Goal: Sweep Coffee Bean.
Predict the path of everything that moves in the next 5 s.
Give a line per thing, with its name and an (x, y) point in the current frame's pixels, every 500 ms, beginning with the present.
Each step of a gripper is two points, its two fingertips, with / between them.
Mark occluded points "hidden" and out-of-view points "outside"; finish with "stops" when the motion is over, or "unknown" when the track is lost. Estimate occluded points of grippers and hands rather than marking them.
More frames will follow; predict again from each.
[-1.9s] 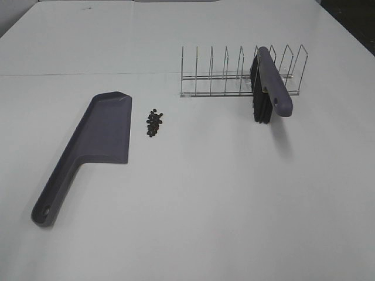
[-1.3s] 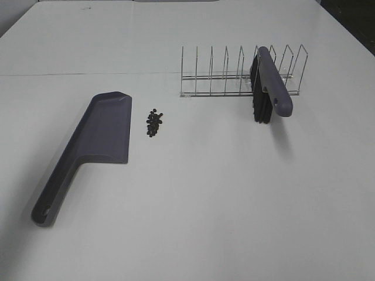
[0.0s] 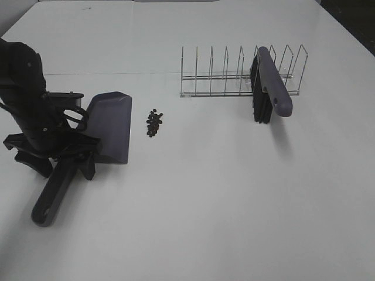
dark purple dustpan: (90, 146) (88, 145) (85, 144) (84, 142) (84, 140) (85, 139) (86, 137) (86, 136) (87, 135) (84, 139) (87, 152)
purple brush with black bristles: (268, 85) (268, 85) (268, 85) (268, 85) (268, 85) (268, 85) (271, 80) (279, 68) (286, 57) (306, 9) (276, 64)
left gripper: (47, 177)/(90, 179) (47, 175)/(82, 177) (47, 173)/(74, 175) (47, 171)/(69, 172) (48, 169)/(70, 171) (49, 168)/(71, 170) (50, 166)/(72, 168) (50, 165)/(72, 167) (51, 165)/(73, 166) (47, 167)/(68, 170) (50, 181)/(72, 183)
right gripper: outside outside outside outside outside outside (255, 54)/(291, 52) (265, 58)/(293, 55) (275, 62)/(294, 59) outside (252, 82)/(278, 77)

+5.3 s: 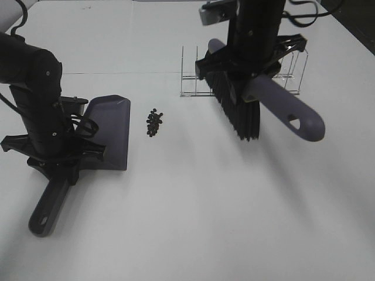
purple brush with black bristles: (255, 92) (221, 120) (175, 142) (142, 124) (176, 71) (259, 34) (318, 94) (307, 95) (297, 95) (289, 93) (283, 90)
pile of coffee beans: (154, 122) (154, 122) (154, 122) hidden (93, 132) stops
right gripper: (236, 103)/(260, 97) (207, 129)/(227, 122) (166, 149)/(183, 140) (133, 133)/(152, 124) (163, 81)/(183, 72) (235, 37)/(261, 30) (304, 103)/(327, 97) (294, 104)/(315, 98) (284, 104)/(304, 99) (276, 99)/(300, 96) (270, 91)/(302, 89)

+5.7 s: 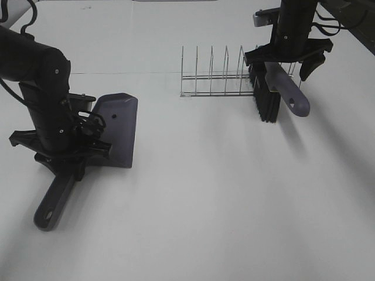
dark purple dustpan: (94, 150) (109, 145) (122, 140) (125, 142) (127, 145) stops
pile of coffee beans: (93, 132) (105, 132) (116, 132) (118, 135) (120, 139) stops
left gripper: (57, 178)/(79, 181) (73, 175)/(95, 177) (82, 168)/(105, 170) (41, 142)/(73, 149) (0, 117)/(42, 129) outside outside outside outside outside outside
right gripper: (262, 81)/(304, 81) (279, 70)/(330, 71) (293, 61)/(353, 63) outside outside outside outside outside outside outside outside

